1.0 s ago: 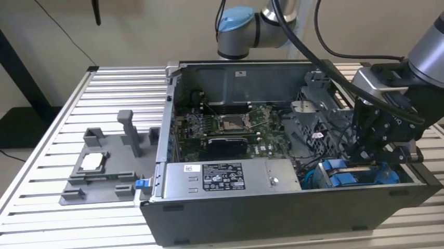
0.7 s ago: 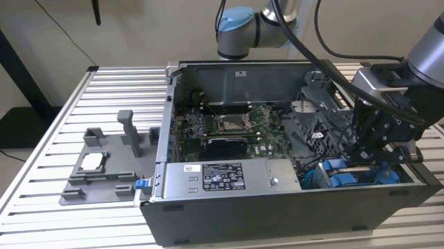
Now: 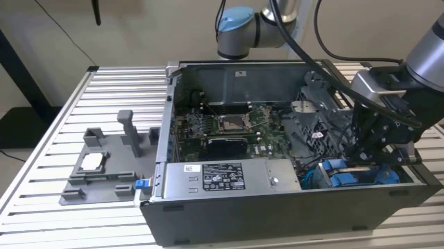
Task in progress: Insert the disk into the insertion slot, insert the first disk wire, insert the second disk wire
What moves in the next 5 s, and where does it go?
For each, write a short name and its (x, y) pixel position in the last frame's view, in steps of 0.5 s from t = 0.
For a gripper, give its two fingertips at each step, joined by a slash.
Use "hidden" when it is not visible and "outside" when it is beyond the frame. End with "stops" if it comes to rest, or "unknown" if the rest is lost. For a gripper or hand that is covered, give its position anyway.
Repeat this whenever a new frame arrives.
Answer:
black disk wire: (335, 151) (335, 151) (335, 151) (336, 149) (338, 147) (340, 146) stops
gripper: (351, 157)/(353, 160) (351, 157)/(353, 160) (351, 157)/(353, 161) (352, 152)/(356, 159) (355, 147)/(360, 154) (357, 144)/(362, 151) (359, 142)/(363, 149) stops

